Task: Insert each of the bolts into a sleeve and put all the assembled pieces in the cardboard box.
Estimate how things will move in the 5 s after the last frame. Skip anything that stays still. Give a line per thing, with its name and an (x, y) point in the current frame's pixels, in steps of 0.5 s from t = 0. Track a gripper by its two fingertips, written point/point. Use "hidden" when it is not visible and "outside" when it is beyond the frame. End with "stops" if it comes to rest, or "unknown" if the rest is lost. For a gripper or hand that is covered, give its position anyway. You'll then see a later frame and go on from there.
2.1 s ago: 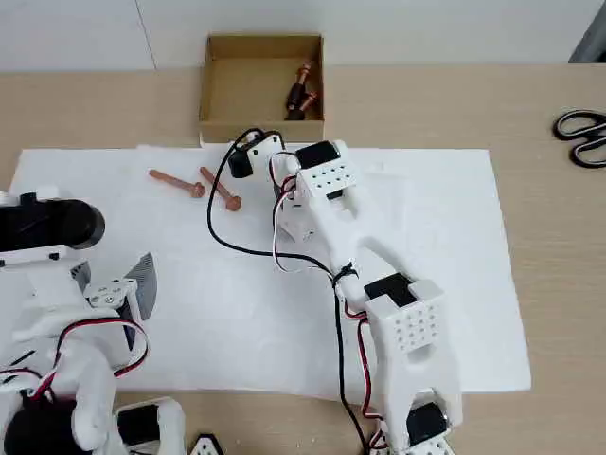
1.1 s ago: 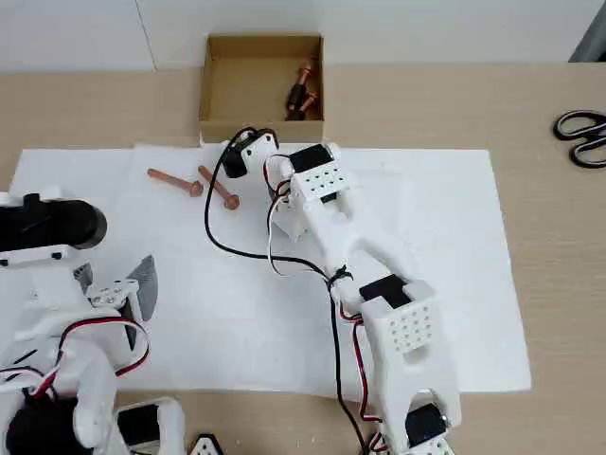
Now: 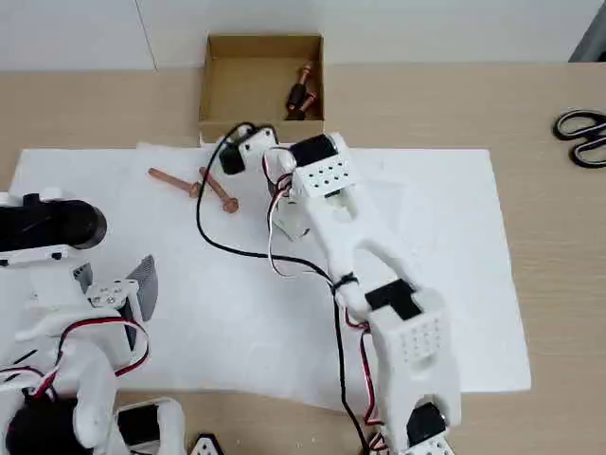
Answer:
black sleeve: hidden hidden (338, 249) (337, 249) (334, 248) (332, 247) (336, 246) (347, 236) (361, 227) (361, 230) (362, 237)
left gripper: (89, 264)/(151, 255) (89, 264)/(151, 255) (89, 264)/(151, 255) (89, 264)/(151, 255) (89, 264)/(151, 255) (89, 264)/(151, 255) (89, 264)/(151, 255) (91, 263)/(153, 254) (95, 194)/(156, 190) (145, 183)/(189, 172) (156, 187)/(189, 176)
right gripper: (307, 244)/(329, 233) (324, 227)/(354, 217) (328, 246)/(354, 237) (327, 246)/(349, 239) (323, 244)/(342, 238) (322, 244)/(339, 237) (326, 241)/(343, 235) (336, 232)/(353, 227) (350, 223)/(367, 217) (351, 226)/(368, 221) (351, 232)/(368, 227)

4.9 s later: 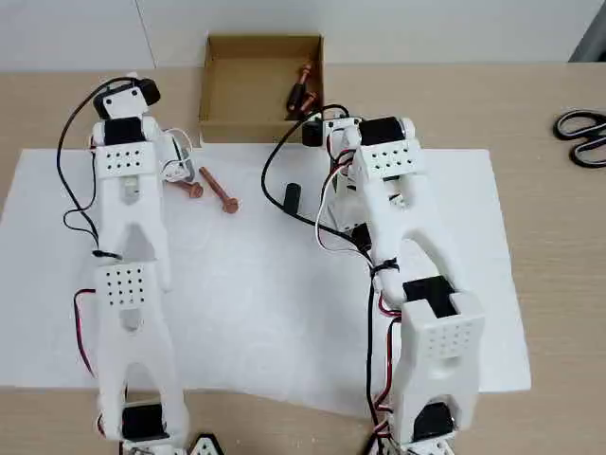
copper bolt: (177, 183) (172, 188) (161, 167) (199, 157) (209, 156) (209, 156) (209, 156) hidden hidden hidden (209, 156)
copper bolt: (219, 191) (219, 191) (219, 191) (219, 191) (219, 191) (219, 191) (219, 191) (217, 191) (206, 206) (195, 220) (185, 234)
left gripper: (154, 188)/(191, 175) (161, 186)/(178, 180) (155, 164)/(168, 160) (163, 182)/(176, 195) (159, 186)/(176, 196) (184, 190)/(223, 183) (202, 191)/(235, 184) (210, 184)/(223, 184) (200, 198)/(209, 203) (190, 212)/(195, 222) (180, 227)/(181, 242)

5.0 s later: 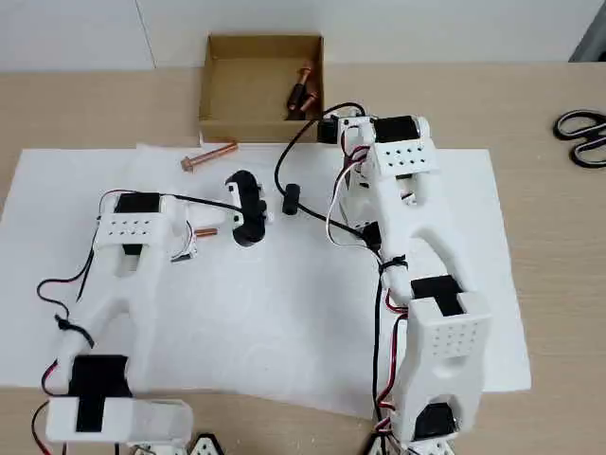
copper bolt: (185, 234) (188, 229) (190, 225) (190, 225) (190, 225) (190, 225) (190, 225) (187, 239) (189, 245) (183, 227) (170, 212)
left gripper: (180, 227)/(181, 242) (183, 221)/(185, 246) (172, 209)/(182, 241) (122, 184)/(158, 204) (126, 205)/(174, 197) (146, 229)/(196, 201) (163, 240)/(205, 208) (165, 240)/(187, 224) (175, 239)/(188, 232) (173, 215)/(187, 211) (160, 197)/(175, 194)

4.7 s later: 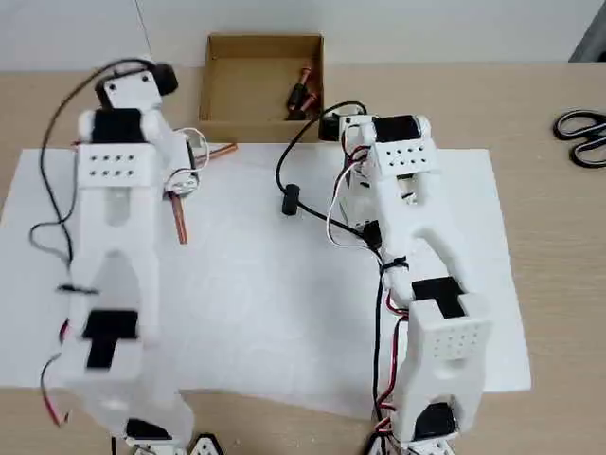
copper bolt: (178, 215) (168, 211) (168, 211) (168, 211) (159, 203) (177, 202) (196, 196) (209, 184) (223, 173) (267, 188) (285, 194)
black sleeve: (372, 233) (368, 224) (371, 234) hidden (371, 222) (342, 243) (322, 259) (313, 267) (305, 275) (299, 270) (305, 265)
left gripper: (168, 200)/(182, 197) (158, 196)/(172, 193) (158, 196)/(172, 193) (158, 196)/(172, 193) (149, 186)/(164, 184) (167, 186)/(182, 183) (186, 185)/(202, 181) (202, 181)/(218, 177) (217, 177)/(234, 173) (260, 191)/(277, 188) (279, 197)/(296, 196)
right gripper: (362, 228)/(379, 223) (358, 222)/(376, 217) (362, 233)/(380, 227) (369, 237)/(387, 231) (364, 229)/(382, 221) (334, 249)/(350, 239) (314, 264)/(330, 254) (305, 272)/(322, 261) (296, 280)/(313, 268) (288, 276)/(306, 264) (294, 272)/(312, 260)

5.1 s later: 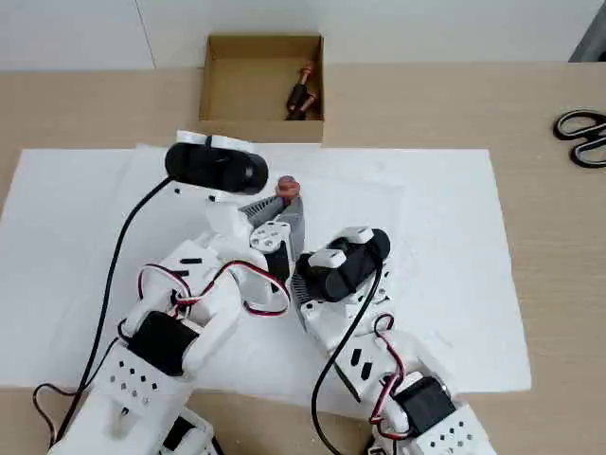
copper bolt: (288, 195) (299, 202) (303, 206) (302, 208) (301, 206) (298, 203) (302, 204) (306, 211) (305, 229) (304, 248) (307, 258)
left gripper: (282, 198)/(298, 197) (293, 205)/(310, 205) (297, 209)/(314, 210) (296, 211)/(313, 212) (294, 209)/(311, 210) (292, 205)/(309, 206) (295, 206)/(312, 207) (299, 214)/(315, 215) (298, 232)/(314, 234) (291, 250)/(311, 258) (280, 257)/(311, 277)

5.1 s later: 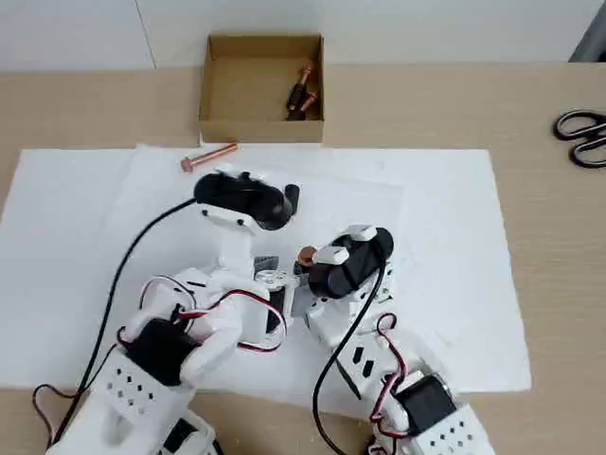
copper bolt: (308, 260) hidden hidden hidden hidden hidden (306, 92) stops
black sleeve: (306, 269) (332, 240) (348, 222) hidden (301, 81) (304, 95) (308, 109) stops
left gripper: (277, 258)/(311, 281) (184, 255)/(235, 268) (101, 264)/(167, 263) (57, 286)/(125, 271) (49, 294)/(115, 276) (49, 294)/(115, 276) (49, 295)/(115, 277) (52, 289)/(117, 273) (55, 285)/(119, 270) stops
right gripper: (301, 276)/(318, 264) (325, 244)/(342, 234) (322, 171)/(340, 163) (294, 84)/(311, 78) (296, 80)/(315, 75) (311, 88)/(335, 81) (326, 96)/(356, 88) (365, 110)/(397, 106) (388, 125)/(422, 124) (381, 129)/(414, 128) (371, 121)/(404, 118)

